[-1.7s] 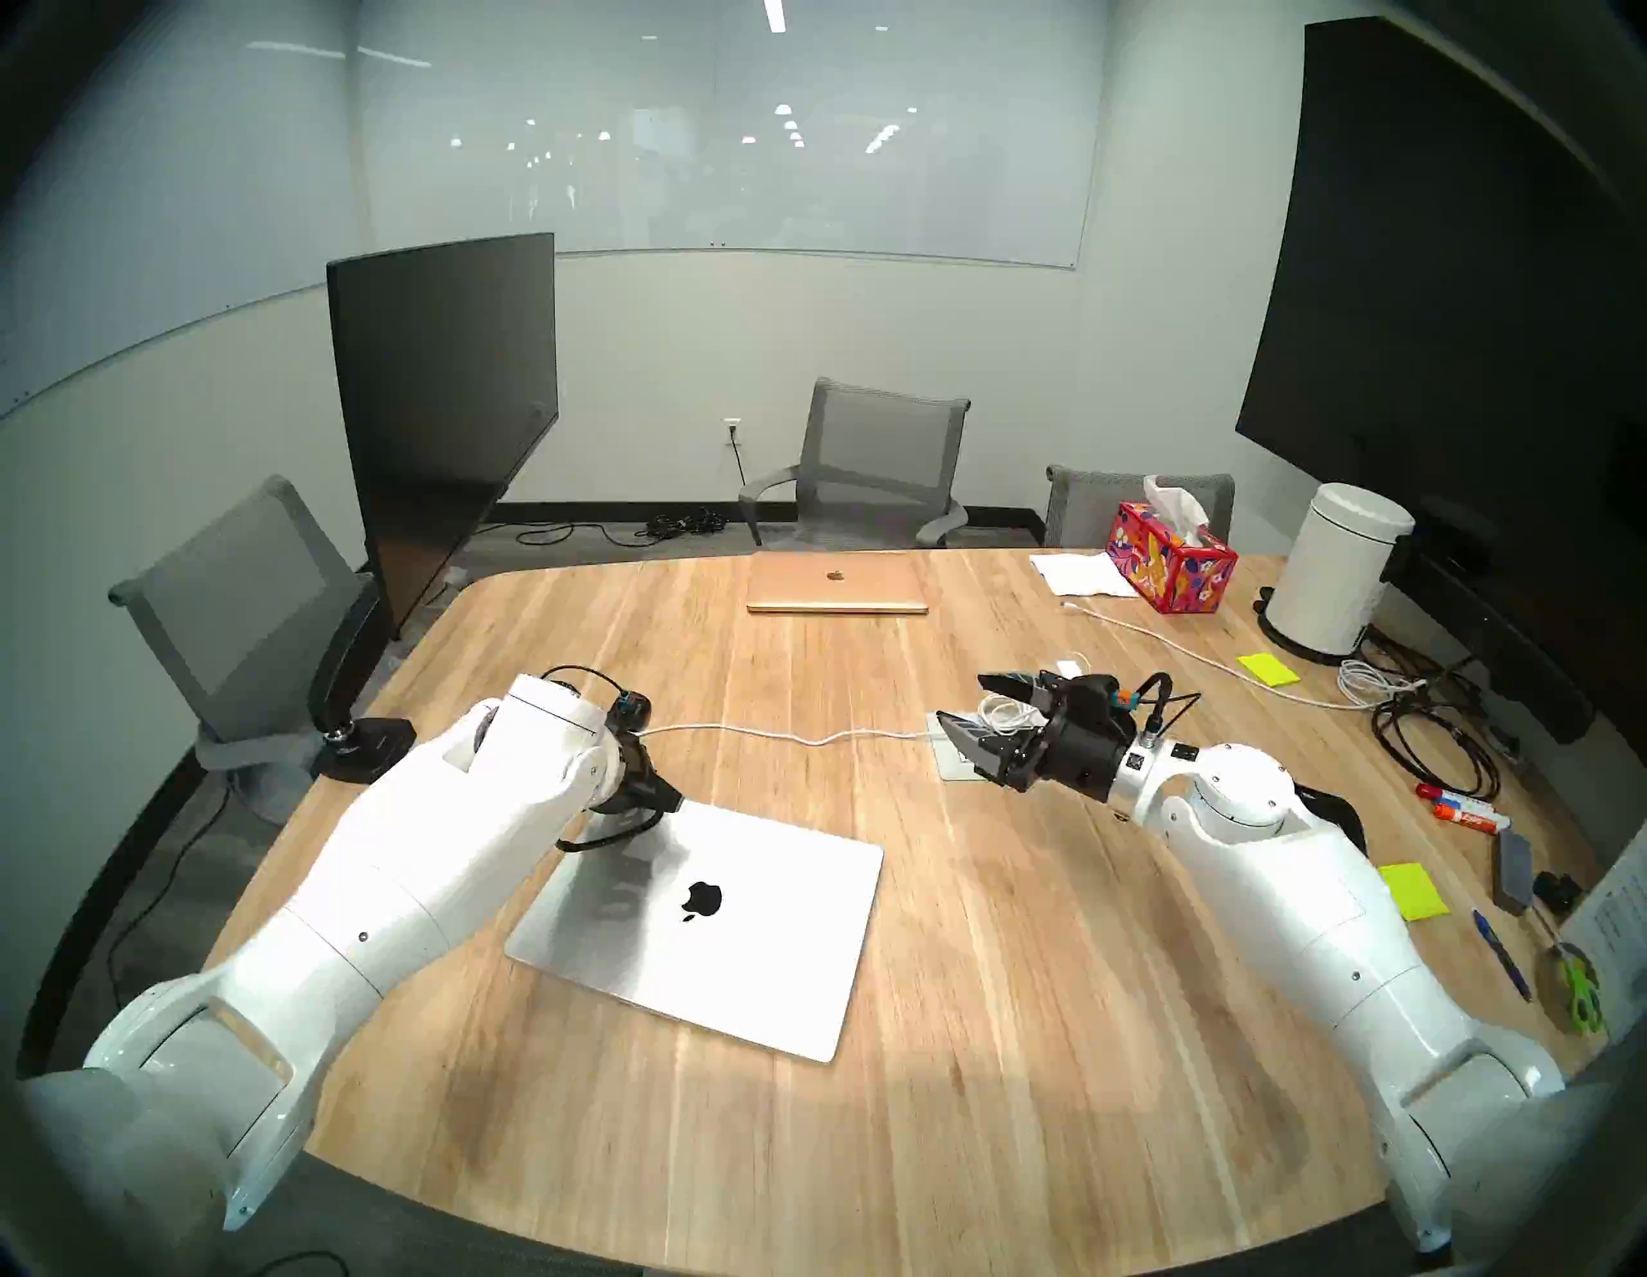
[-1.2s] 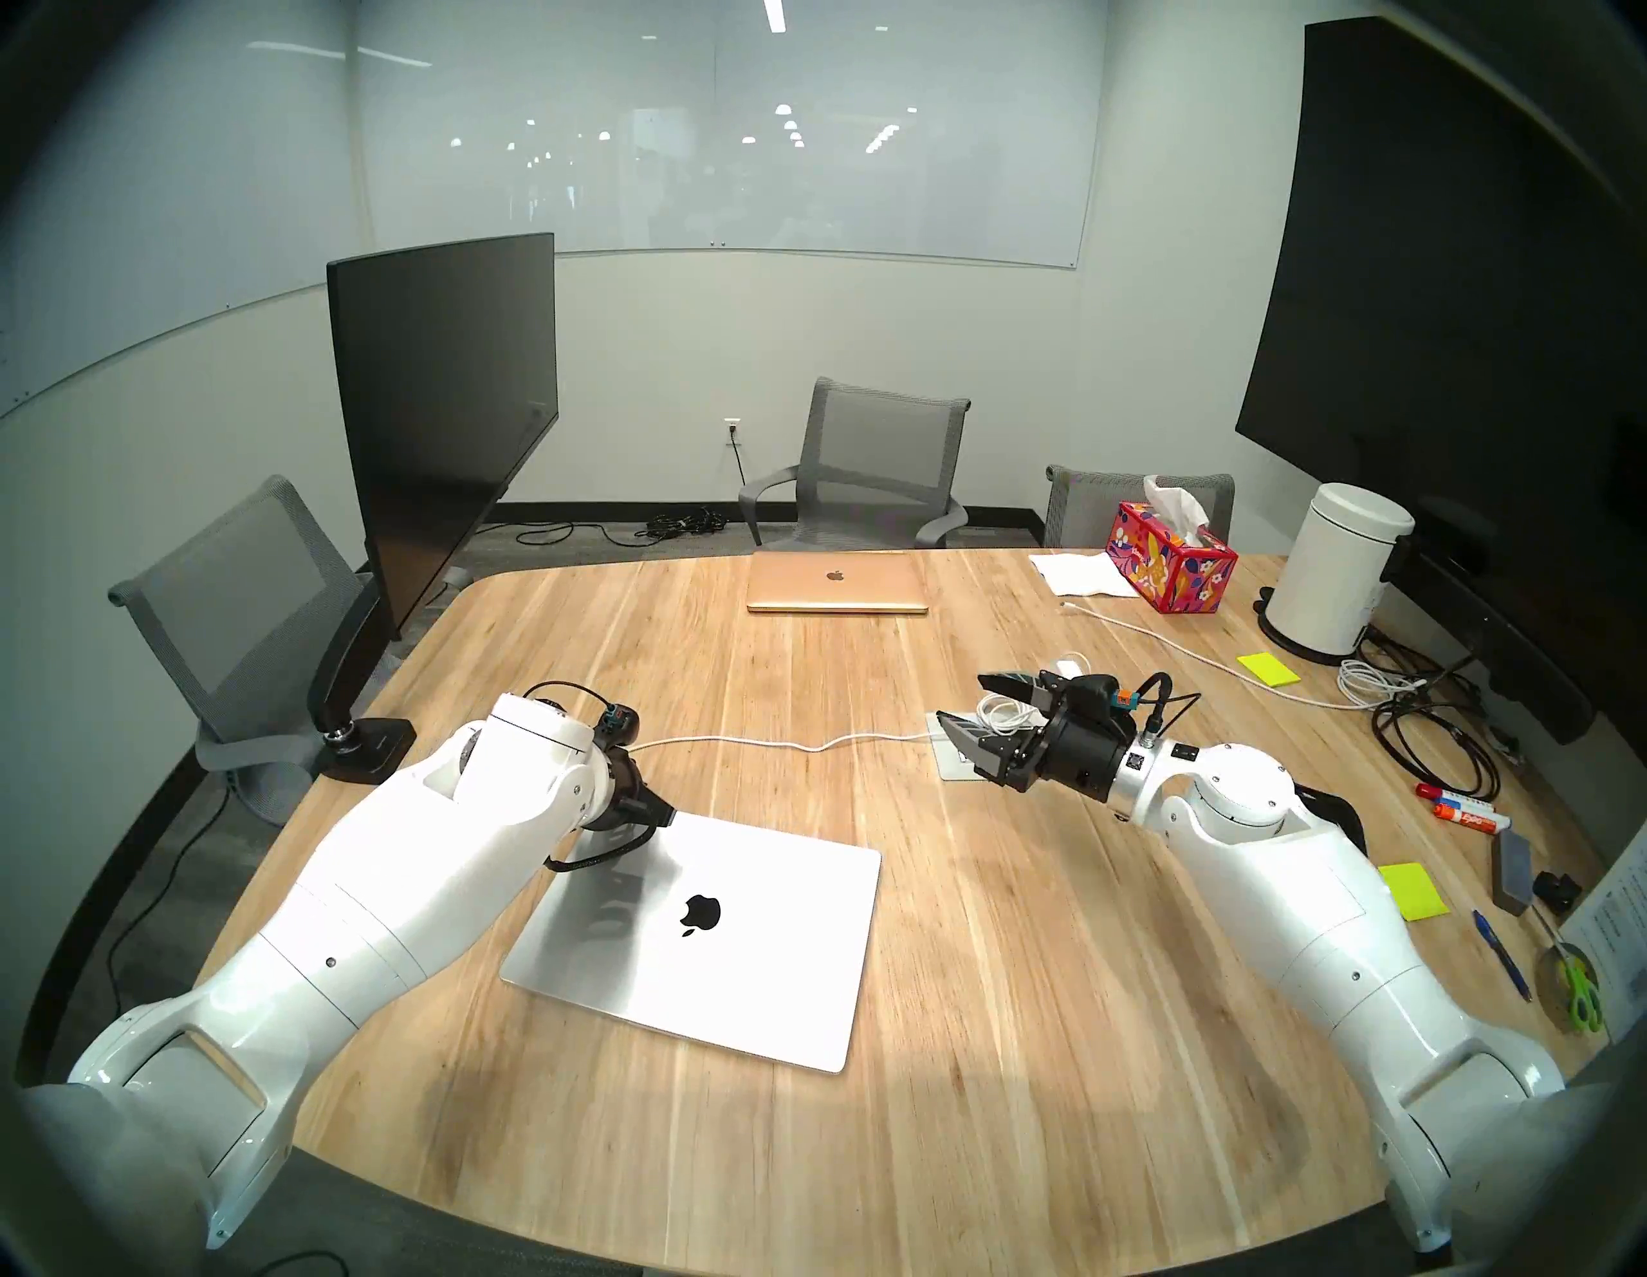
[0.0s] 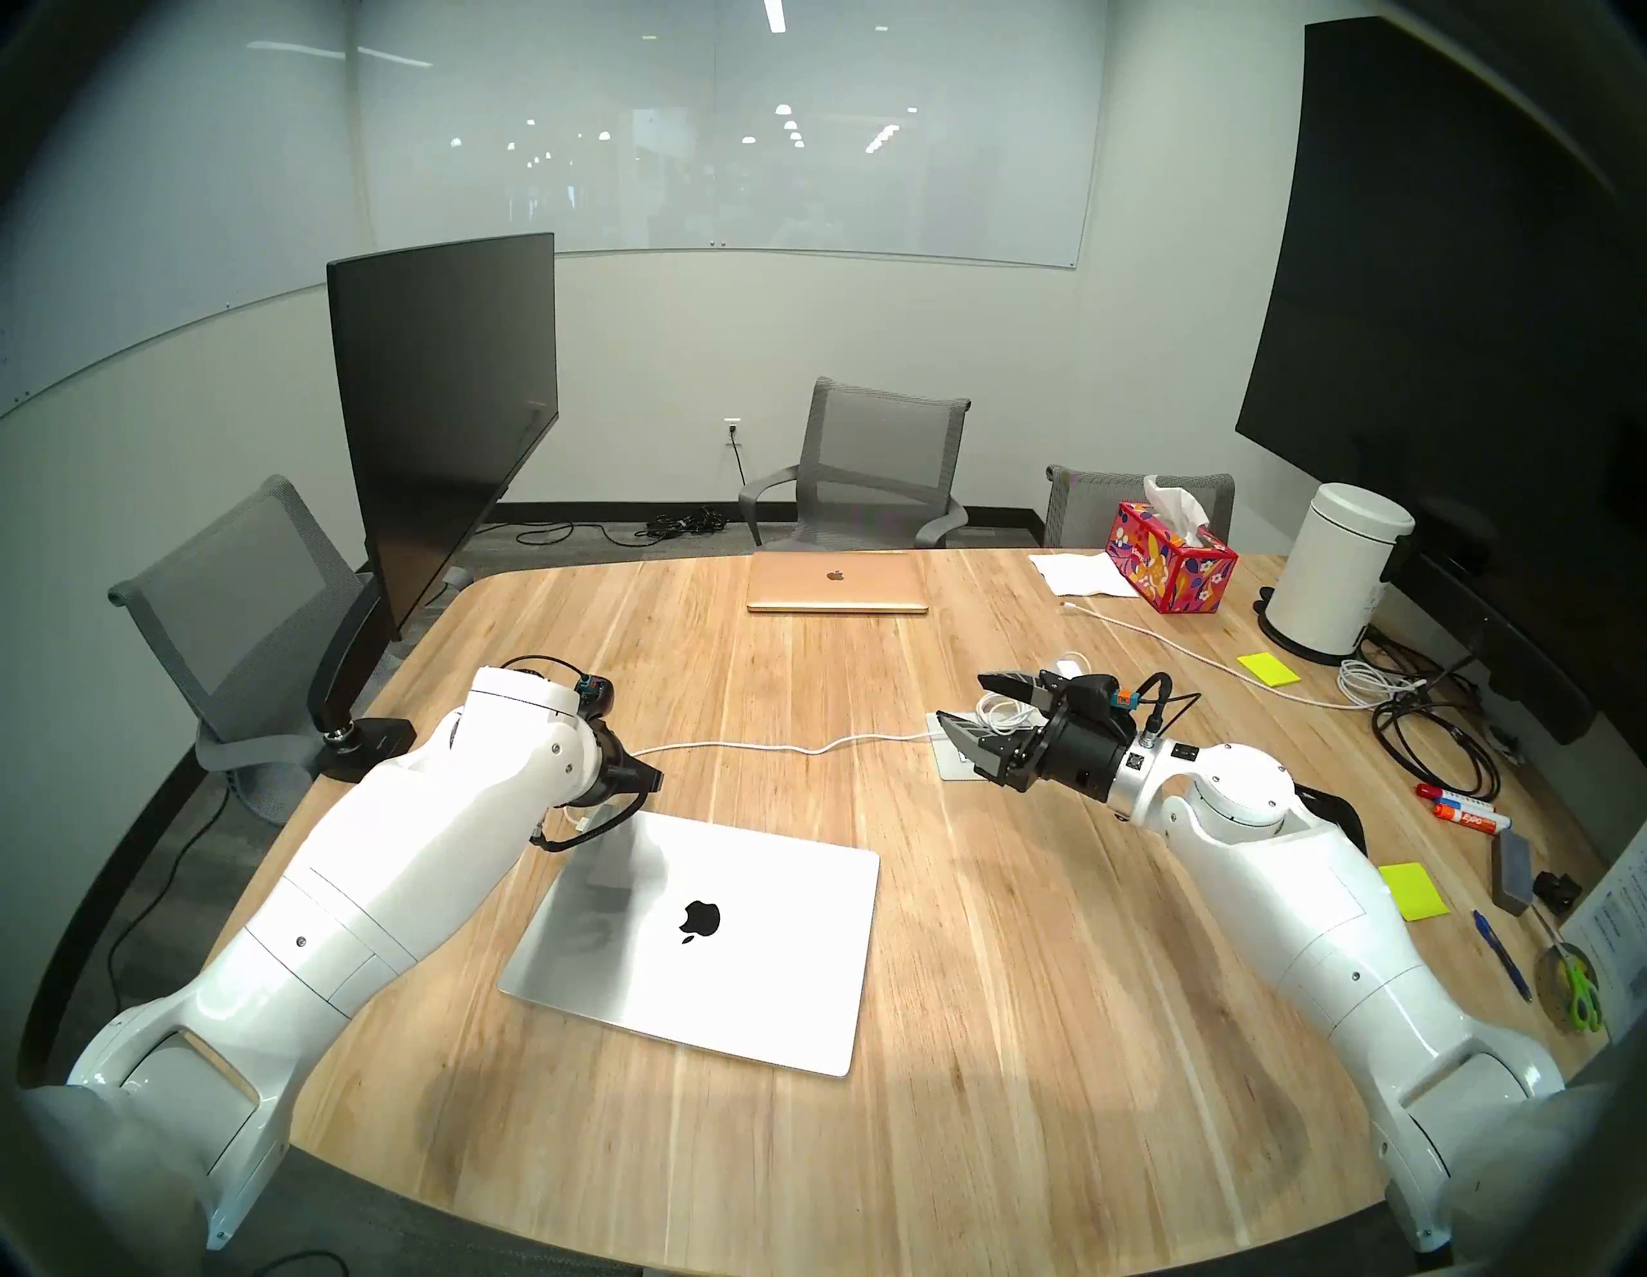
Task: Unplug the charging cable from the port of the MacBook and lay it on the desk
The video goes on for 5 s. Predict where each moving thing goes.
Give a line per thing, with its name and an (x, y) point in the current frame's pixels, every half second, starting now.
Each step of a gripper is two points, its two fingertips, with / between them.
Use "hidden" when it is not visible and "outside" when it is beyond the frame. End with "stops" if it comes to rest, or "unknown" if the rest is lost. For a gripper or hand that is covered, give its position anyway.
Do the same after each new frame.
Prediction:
robot's left gripper: (616, 771)/(619, 772) (610, 780)/(613, 781) (557, 784)/(568, 788) (532, 792)/(564, 807) (521, 779)/(554, 797) (505, 764)/(526, 782) (490, 736)/(523, 782) (535, 725)/(556, 784) (550, 760)/(553, 824) (539, 765)/(524, 830) (559, 770)/(539, 834)

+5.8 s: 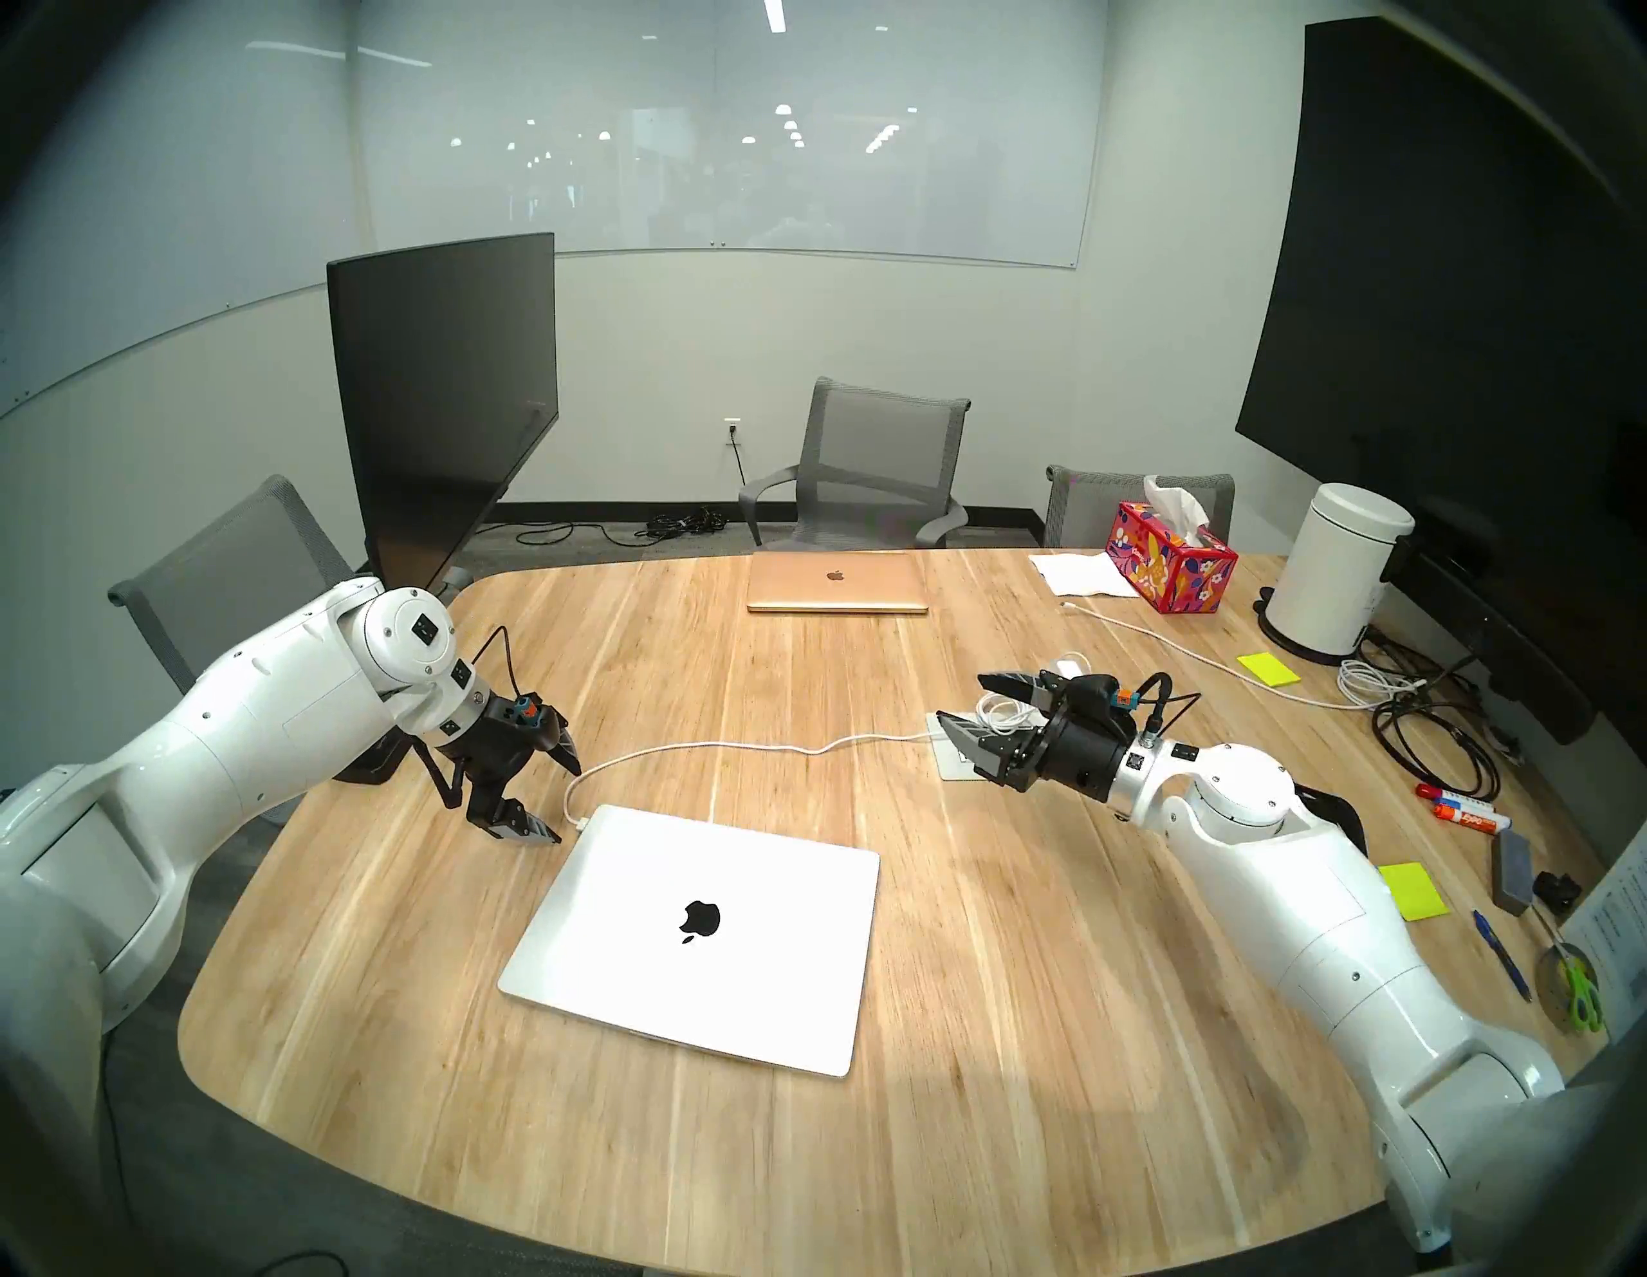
robot's left gripper: (577, 777)/(558, 838) (584, 784)/(564, 844) (586, 788)/(565, 846) (582, 814)/(576, 829) (583, 819)/(581, 822) (579, 815)/(578, 818) (579, 809)/(578, 812) (599, 797)/(598, 800) (609, 791)/(609, 794) (622, 771)/(622, 773) (631, 761)/(631, 768)

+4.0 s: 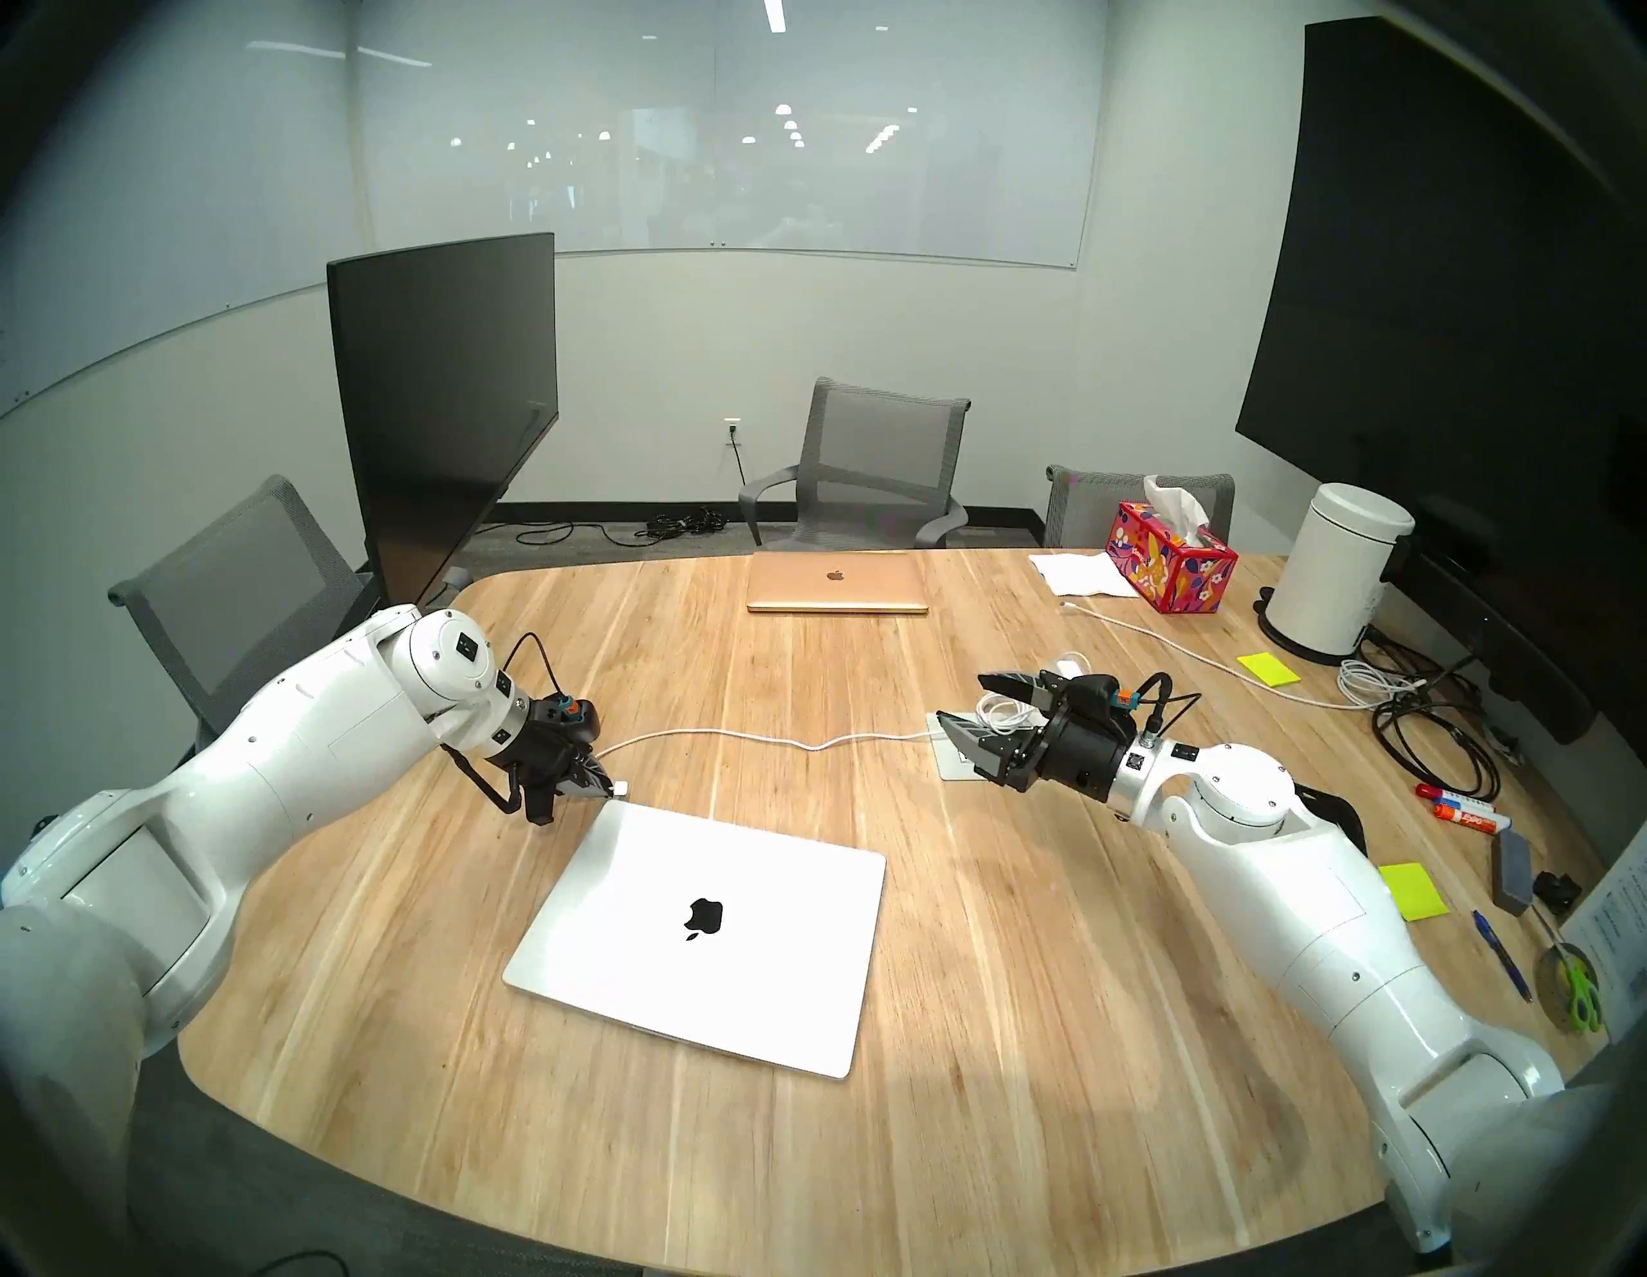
robot's left gripper: (609, 791)/(609, 794) (622, 771)/(622, 773) (631, 761)/(631, 768) (640, 759)/(641, 775) (642, 738)/(644, 794) (643, 727)/(651, 781) (651, 712)/(665, 763) (654, 727)/(672, 779) (666, 715)/(687, 765) stops

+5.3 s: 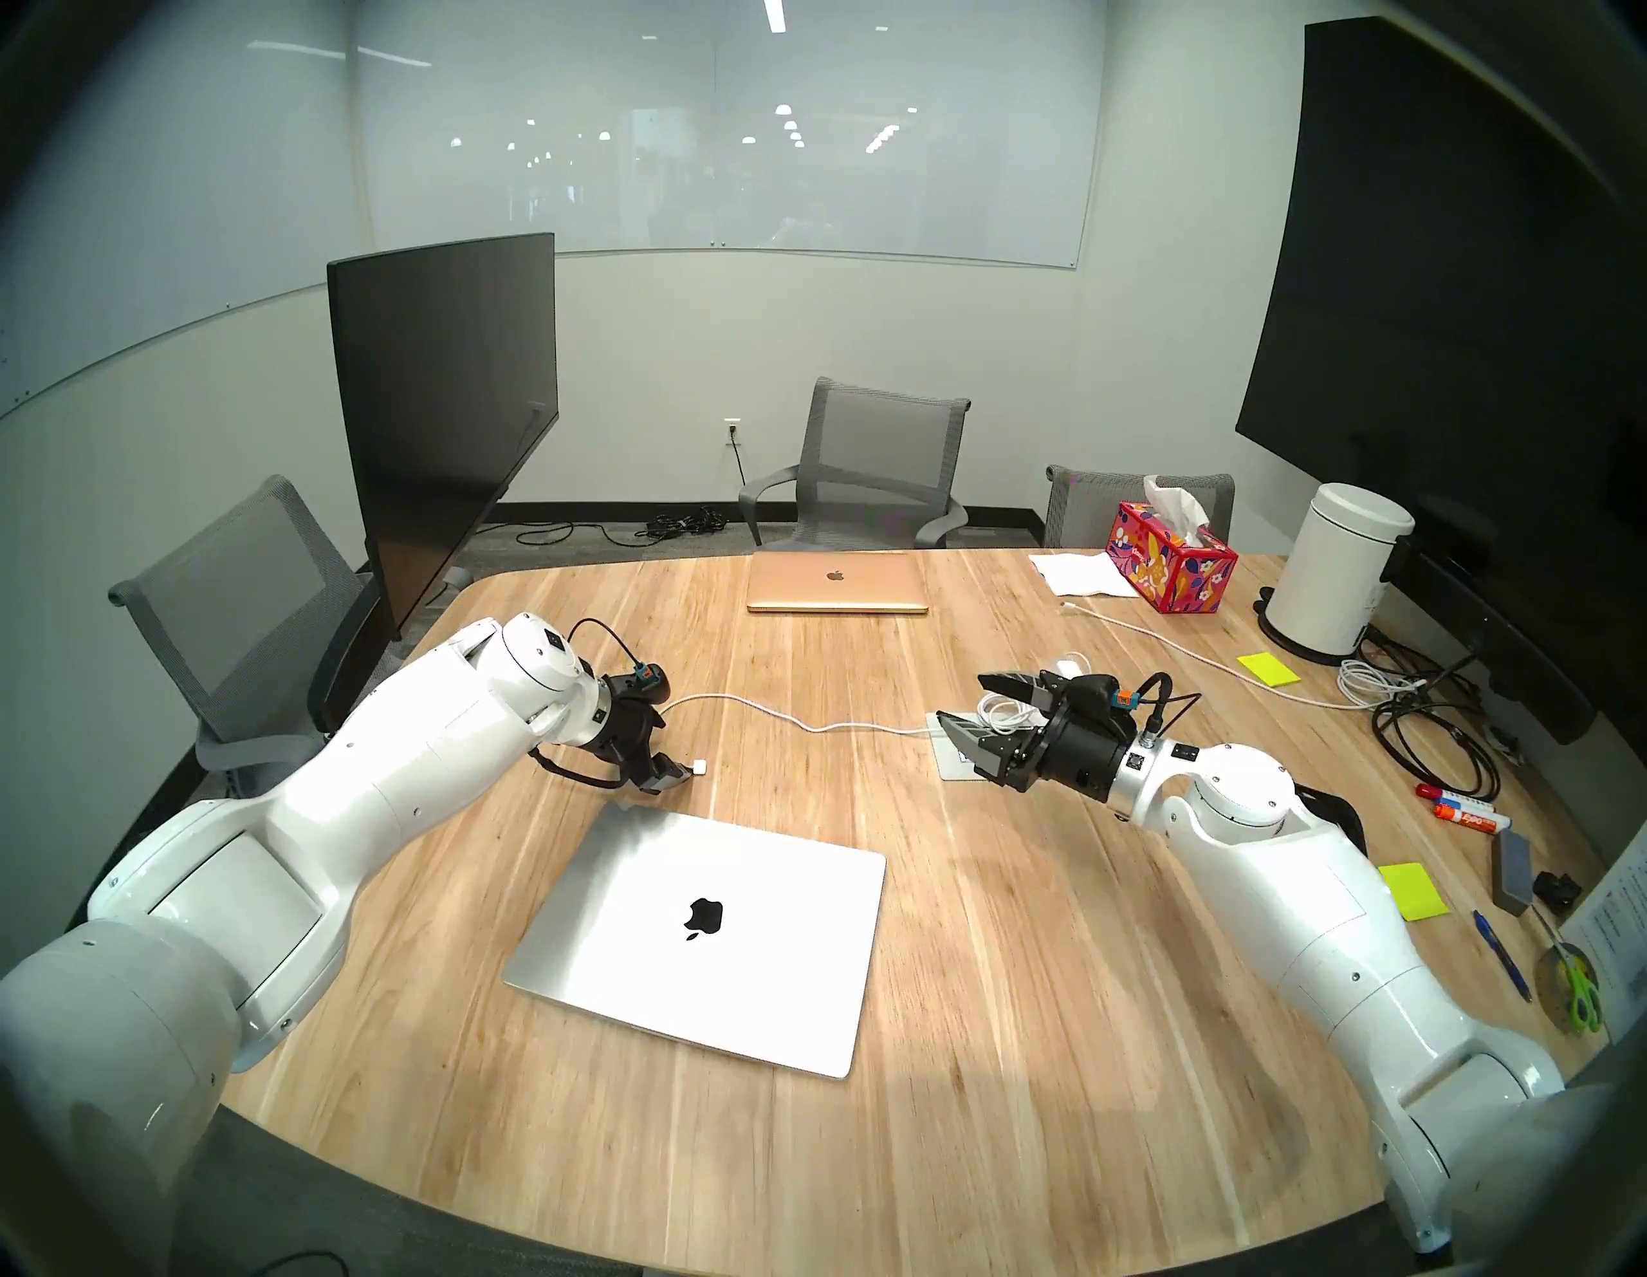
robot's left gripper: (664, 728)/(688, 775) (668, 715)/(692, 763) (678, 690)/(706, 735) (673, 682)/(704, 723) (677, 671)/(711, 711) (667, 667)/(707, 698) (648, 692)/(692, 720) (626, 705)/(676, 730) (596, 749)/(652, 775) (559, 759)/(604, 774) (536, 757)/(565, 761)

